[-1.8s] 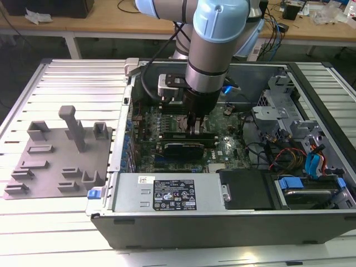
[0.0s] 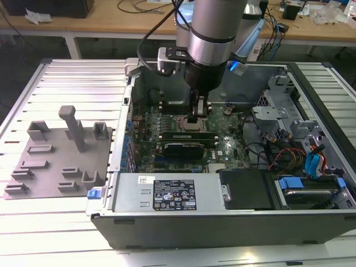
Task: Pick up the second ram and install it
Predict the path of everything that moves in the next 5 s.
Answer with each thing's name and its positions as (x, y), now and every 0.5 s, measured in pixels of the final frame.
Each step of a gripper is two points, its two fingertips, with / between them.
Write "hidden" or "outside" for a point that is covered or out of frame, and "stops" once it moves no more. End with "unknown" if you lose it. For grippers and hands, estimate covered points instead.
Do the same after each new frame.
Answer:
robot gripper: (193, 122)/(193, 118) (199, 126)/(199, 122) (205, 129)/(205, 126) (211, 133)/(211, 130) (211, 133)/(211, 129) (210, 132)/(210, 129) (207, 132)/(207, 129) (191, 132)/(191, 129) (177, 133)/(177, 129) (169, 135)/(169, 131) (171, 134)/(171, 131)

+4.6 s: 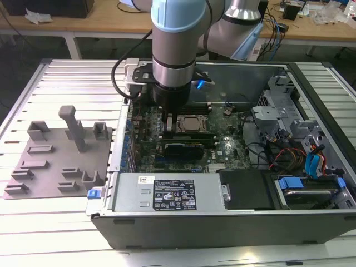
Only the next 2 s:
robot gripper: (167, 135)/(167, 132) (172, 134)/(172, 130) (177, 132)/(177, 129) (182, 131)/(182, 127) (187, 129)/(187, 126)

